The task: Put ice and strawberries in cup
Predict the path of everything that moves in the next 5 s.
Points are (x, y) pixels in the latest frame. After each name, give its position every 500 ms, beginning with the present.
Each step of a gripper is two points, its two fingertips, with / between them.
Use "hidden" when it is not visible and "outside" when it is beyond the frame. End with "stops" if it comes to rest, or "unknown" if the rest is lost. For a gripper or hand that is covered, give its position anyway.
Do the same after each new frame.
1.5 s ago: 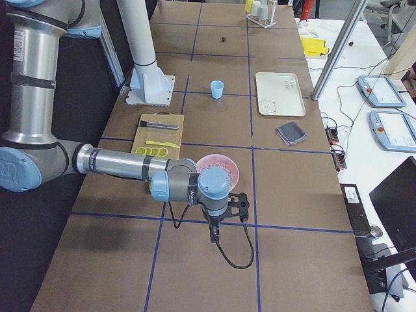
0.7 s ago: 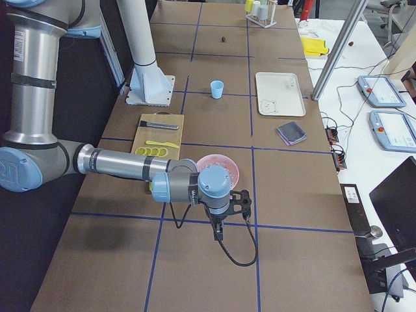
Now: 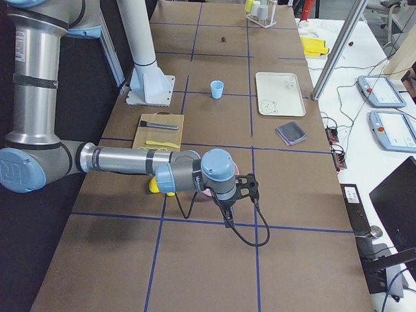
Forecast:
clear ice cube: hidden hidden hidden (216, 183) (216, 183) (216, 183) (216, 183) (217, 182) (218, 179) (219, 176) (222, 153)
robot's right gripper: (226, 199)/(229, 222) (226, 165)/(234, 185) (216, 159)/(225, 176) (209, 161)/(218, 177) (208, 164)/(216, 180) (208, 167)/(216, 183) (207, 169)/(215, 184) (208, 172)/(213, 181) (209, 174)/(211, 178) (212, 172)/(215, 177) (221, 156)/(223, 161)

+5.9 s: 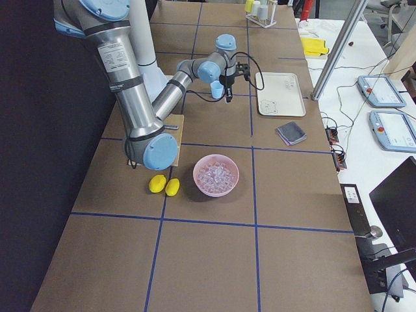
clear ice cube: (229, 101) (224, 93) (220, 84) (217, 82) (217, 84) hidden hidden hidden hidden hidden hidden
robot's right gripper: (228, 99)/(229, 103) (220, 73)/(220, 76) (217, 74)/(217, 77) (218, 79)/(218, 82) (217, 77)/(218, 83) (222, 74)/(222, 84) (230, 88)/(235, 99) (233, 110)/(242, 122) (228, 130)/(240, 144) (225, 143)/(236, 157) (219, 152)/(231, 165)

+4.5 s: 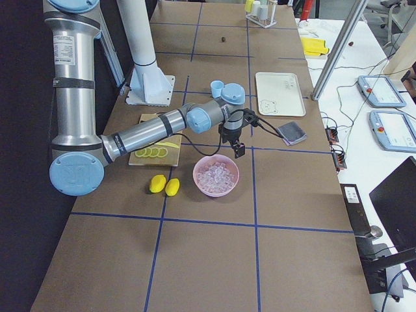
clear ice cube: (224, 175) (224, 175) (224, 175) (224, 175) (224, 175) (224, 175) (225, 171) (228, 162) (230, 153) (225, 126) (219, 98)
robot's right gripper: (225, 143)/(237, 157) (220, 152)/(231, 165) (218, 158)/(228, 172) (217, 162)/(226, 173) (215, 163)/(224, 174) (214, 167)/(222, 177) (215, 169)/(220, 174) (217, 166)/(219, 169) (225, 152)/(227, 155) (230, 120)/(231, 124) (222, 90)/(222, 93)

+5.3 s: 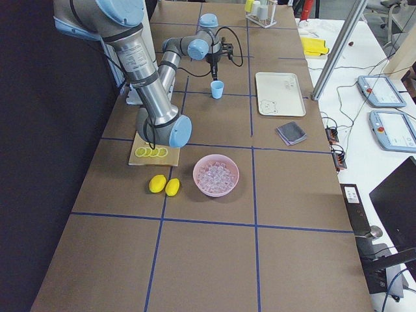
robot's right gripper: (215, 78)/(216, 81) (214, 76)/(214, 79) (216, 81)/(216, 83) (216, 80)/(217, 84) (217, 75)/(219, 85) (220, 81)/(222, 91) (219, 97)/(226, 108) (219, 114)/(227, 126) (215, 142)/(224, 156) (215, 161)/(222, 175) (215, 171)/(220, 183)

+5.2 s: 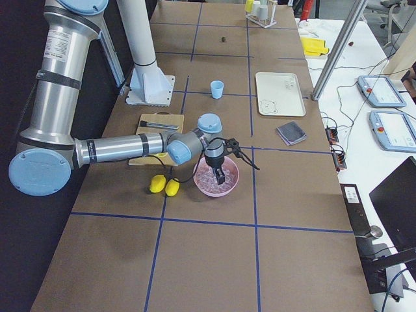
clear ice cube: (222, 183) (222, 183) (222, 183) (222, 183) (221, 181) (221, 179) (224, 171) (230, 159) (236, 144) (233, 120) (229, 96)
robot's right gripper: (215, 173)/(220, 183) (217, 172)/(221, 182) (217, 172)/(221, 181) (216, 174)/(220, 183) (216, 175)/(219, 183) (217, 177)/(218, 181) (218, 174)/(219, 177) (224, 163)/(225, 167) (235, 141)/(236, 145) (238, 112)/(239, 115) (230, 83)/(230, 85)

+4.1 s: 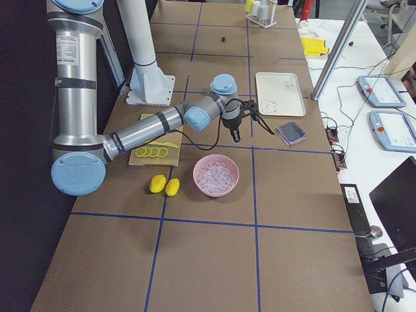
clear ice cube: (237, 141) (233, 117) (228, 93) (224, 75) (221, 79) (218, 82) hidden hidden hidden hidden hidden
robot's right gripper: (236, 138)/(237, 142) (238, 108)/(238, 111) (229, 80)/(229, 83) (223, 72)/(223, 74) (219, 78)/(219, 80) (218, 78)/(218, 82) (221, 72)/(221, 81) (236, 77)/(240, 87) (251, 102)/(259, 115) (254, 150)/(267, 167) (230, 195)/(240, 218)

